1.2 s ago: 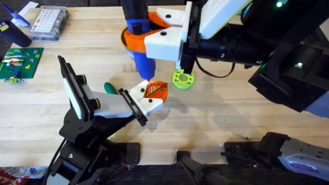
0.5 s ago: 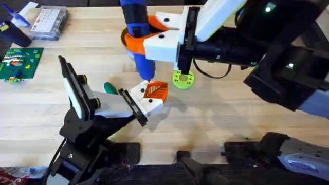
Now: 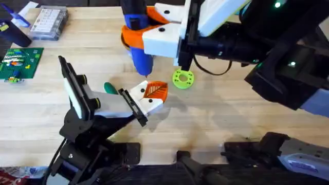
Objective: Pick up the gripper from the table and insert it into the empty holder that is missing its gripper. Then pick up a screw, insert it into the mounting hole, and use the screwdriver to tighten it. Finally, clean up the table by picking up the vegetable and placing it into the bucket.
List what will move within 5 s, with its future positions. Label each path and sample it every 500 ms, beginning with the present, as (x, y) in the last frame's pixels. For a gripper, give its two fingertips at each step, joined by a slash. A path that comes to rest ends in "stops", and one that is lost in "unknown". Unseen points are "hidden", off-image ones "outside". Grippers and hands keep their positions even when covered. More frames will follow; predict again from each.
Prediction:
blue electric screwdriver: (137, 27) (132, 17) (128, 31) (122, 39) (124, 40) (127, 38) (127, 39) (125, 41) (126, 38) (126, 34) (127, 29)
robot's right gripper: (124, 24)/(125, 22) (116, 9)/(117, 8) (114, 30)/(114, 28) (108, 40)/(109, 38) (111, 42)/(111, 40) (114, 38)/(114, 36) (114, 41)/(115, 39) (112, 43)/(113, 41) (112, 45)/(113, 43) (112, 46)/(112, 44) (112, 34)/(112, 32)

